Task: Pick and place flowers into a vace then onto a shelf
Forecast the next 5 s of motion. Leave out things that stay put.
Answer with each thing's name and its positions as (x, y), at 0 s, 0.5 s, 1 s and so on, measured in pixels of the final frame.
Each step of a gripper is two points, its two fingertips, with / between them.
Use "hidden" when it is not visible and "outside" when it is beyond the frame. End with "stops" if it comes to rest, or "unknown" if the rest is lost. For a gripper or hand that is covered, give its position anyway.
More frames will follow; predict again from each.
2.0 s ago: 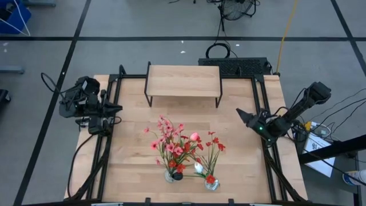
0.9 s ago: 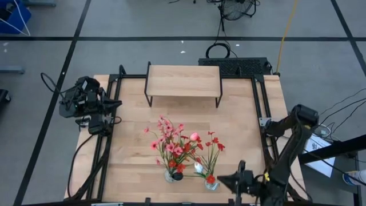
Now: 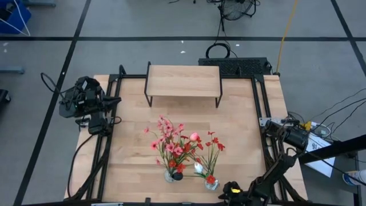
glass vase with red, white and black flowers: (209, 164) (209, 164) (206, 164) (204, 164) (204, 164) (205, 165) (208, 164) (208, 163) (207, 162) (206, 160) (209, 154)
robot's right gripper: (215, 205)/(218, 199) (214, 204)/(218, 197) (215, 192)/(219, 184) (215, 191)/(219, 182) (211, 191)/(214, 181) (217, 196)/(219, 186) (211, 186)/(214, 176) (208, 189)/(211, 179) (208, 185)/(211, 176) (209, 186)/(210, 180) (211, 176)/(213, 171)

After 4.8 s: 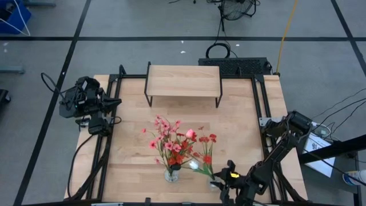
glass vase with red, white and black flowers: (206, 160) (214, 145) (216, 113) (220, 94) (224, 76) (227, 61) (222, 60) (217, 59) (214, 58) (216, 58) (218, 58)
robot's right gripper: (210, 182)/(211, 176) (214, 163)/(217, 158) (214, 132)/(217, 127) (215, 99)/(220, 95) (211, 74)/(215, 71) (212, 70)/(216, 67) (206, 76)/(209, 73) (204, 82)/(208, 79) (205, 83)/(208, 80) (204, 82)/(208, 79) (206, 78)/(211, 74)

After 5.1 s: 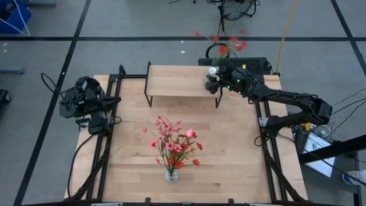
glass vase with red, white and black flowers: (218, 58) (225, 61) (226, 61) (216, 58) (211, 57) stops
robot's left gripper: (121, 98)/(121, 100) (121, 98)/(121, 100) (121, 98)/(121, 100) (121, 98)/(121, 100) (119, 95)/(119, 95) (118, 93)/(117, 94) (128, 118)/(130, 124) (159, 147)/(163, 155) (157, 167)/(160, 176) (161, 169)/(164, 178) (164, 170)/(167, 179)
robot's right gripper: (207, 77)/(211, 73) (207, 74)/(211, 70) (206, 74)/(211, 70) (206, 72)/(211, 68) (218, 69)/(222, 66) (220, 87)/(222, 85) (219, 101)/(222, 99) (225, 113)/(225, 112) (229, 109)/(228, 108) stops

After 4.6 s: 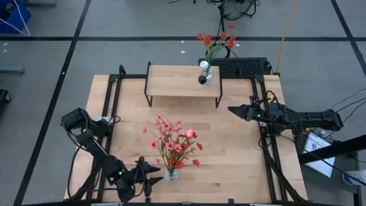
glass vase with pink and red flowers: (172, 149) (172, 149) (172, 149) (177, 147) (180, 146) (175, 142) (173, 134) (162, 101) (148, 74) (145, 60) (148, 54)
robot's left gripper: (161, 170)/(164, 178) (164, 169)/(167, 179) (167, 169)/(169, 182) (171, 167)/(173, 180) (174, 165)/(176, 178) (173, 167)/(175, 174) (177, 159)/(180, 166) (175, 127)/(179, 133) (165, 86)/(172, 91) (162, 70)/(168, 74) (162, 74)/(168, 77)

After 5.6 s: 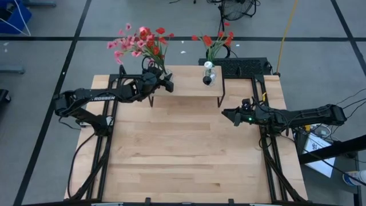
glass vase with pink and red flowers: (149, 52) (149, 52) (147, 55) (145, 58) (143, 60) (142, 61) (153, 53) stops
robot's left gripper: (166, 78)/(172, 81) (166, 79)/(172, 82) (167, 79)/(173, 83) (168, 79)/(177, 84) (163, 76)/(172, 81) (161, 72)/(170, 75) (165, 75)/(173, 79) (164, 75)/(173, 80) (165, 78)/(173, 83) (165, 91)/(173, 96) (166, 112)/(168, 114)

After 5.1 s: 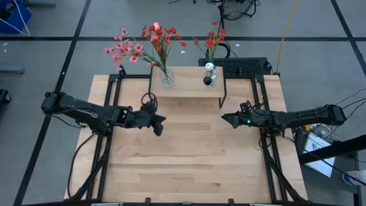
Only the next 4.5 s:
robot's left gripper: (166, 117)/(166, 118) (162, 129)/(162, 129) (147, 117)/(147, 117) (143, 112)/(143, 114) stops
robot's right gripper: (222, 115)/(224, 114) (223, 115)/(223, 115) (236, 107)/(236, 107) (233, 110)/(233, 110) (231, 111)/(231, 111) (233, 107)/(233, 107) stops

